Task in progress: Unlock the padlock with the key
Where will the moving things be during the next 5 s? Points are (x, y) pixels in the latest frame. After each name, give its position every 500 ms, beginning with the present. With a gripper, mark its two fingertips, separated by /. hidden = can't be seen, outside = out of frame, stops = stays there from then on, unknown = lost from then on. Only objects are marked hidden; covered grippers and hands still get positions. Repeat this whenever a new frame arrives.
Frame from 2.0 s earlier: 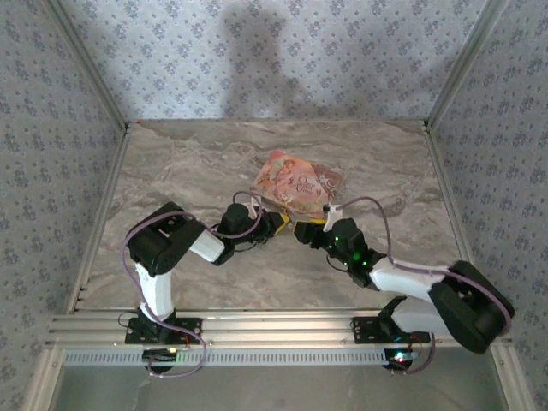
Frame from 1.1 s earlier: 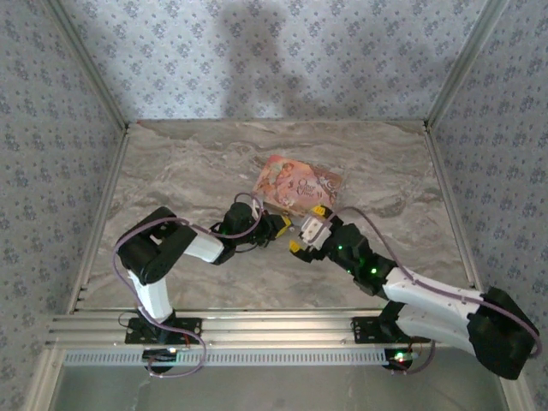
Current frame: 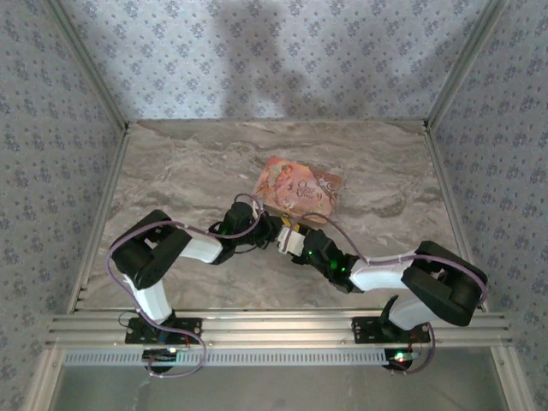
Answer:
robot's left gripper: (287, 227)/(288, 226) (288, 227)/(288, 226) (287, 226)/(288, 225) (287, 225)/(287, 225) (287, 225)/(287, 225) (286, 226)/(287, 224) (281, 225)/(286, 217) (244, 212)/(257, 202) (233, 186)/(252, 177) (253, 169)/(271, 164) (254, 174)/(271, 169)

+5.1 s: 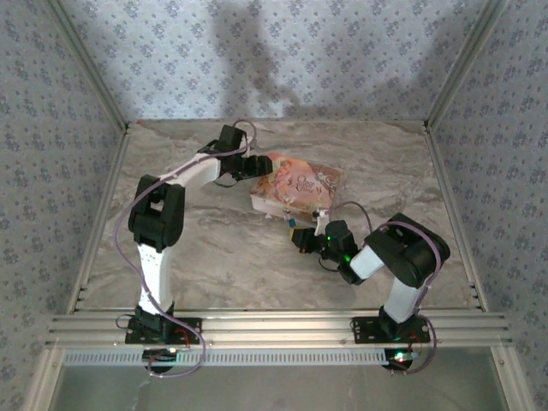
pink illustrated box: (295, 188) (291, 191) (287, 196) stops
small silver key: (293, 228) (283, 229) (283, 232) (284, 231) (284, 231) (284, 231) (284, 232) hidden hidden hidden hidden
robot's left gripper: (253, 174)/(270, 170) (247, 182)/(263, 178) (240, 193)/(256, 188) (239, 197)/(255, 192) stops
robot's right gripper: (291, 231)/(293, 231) (295, 232)/(305, 233) (297, 221)/(309, 220) (296, 228)/(308, 225) (288, 226)/(299, 222) (285, 228)/(293, 225) (285, 226)/(291, 223) (287, 226)/(290, 225) (290, 225)/(291, 225) (295, 224)/(296, 224) (300, 222)/(300, 222)

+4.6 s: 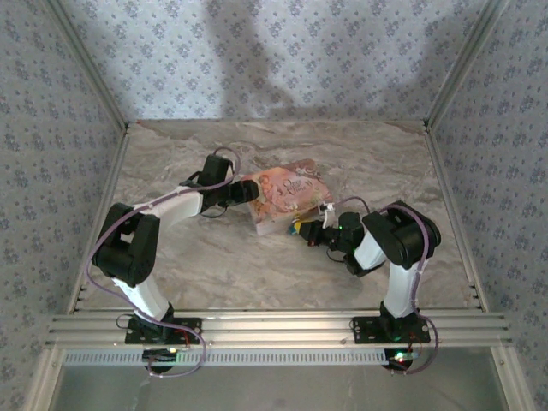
robot's left gripper: (240, 198)/(256, 193) (241, 198)/(257, 194) (238, 197)/(256, 194) (276, 194)/(294, 196) (280, 206)/(298, 208) (279, 206)/(296, 208) stops

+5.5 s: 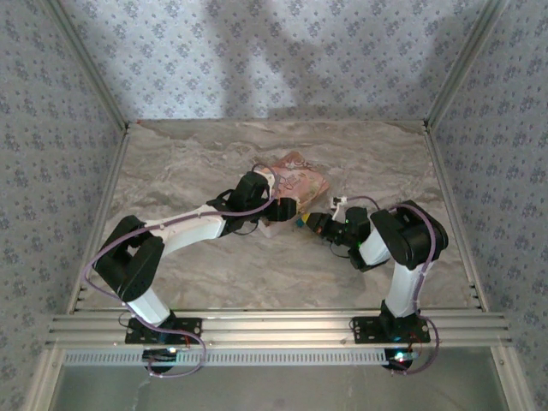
pink illustrated box: (285, 191) (283, 189) (282, 188) (279, 187) (274, 186) (270, 186) (265, 183) (263, 180) (261, 177) stops
small blue padlock: (300, 222) (301, 219) (301, 217) (300, 214) (299, 208) (304, 206) stops
robot's left gripper: (275, 207)/(293, 208) (275, 207)/(293, 208) (272, 208)/(290, 210) (269, 209)/(287, 210) (268, 208)/(286, 210) (263, 208)/(281, 208) (252, 199)/(269, 197) (242, 183)/(260, 181) (238, 180)/(259, 177) (200, 177)/(228, 175) (147, 211)/(178, 201)
robot's right gripper: (304, 216)/(305, 216) (305, 214)/(306, 214) (305, 212)/(306, 213) (304, 209)/(304, 209) (302, 203)/(303, 203) (309, 204)/(309, 204) (315, 201)/(322, 203) (312, 211)/(325, 211) (325, 205)/(340, 207) (354, 196)/(382, 202) (370, 209)/(401, 215)

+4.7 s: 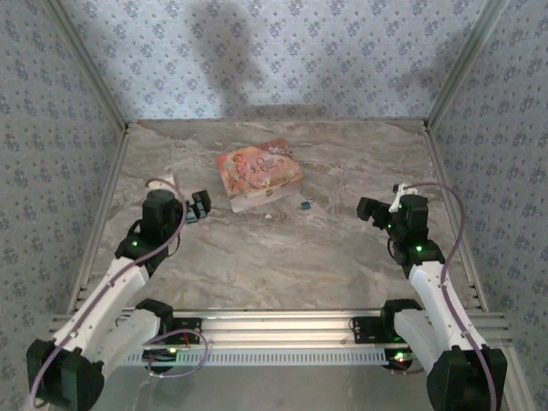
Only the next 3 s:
robot's left gripper: (172, 200)/(202, 193) (143, 218)/(175, 210) (149, 213)/(180, 209) (158, 205)/(188, 204) (161, 200)/(190, 200) (155, 195)/(183, 193) (157, 195)/(185, 193)

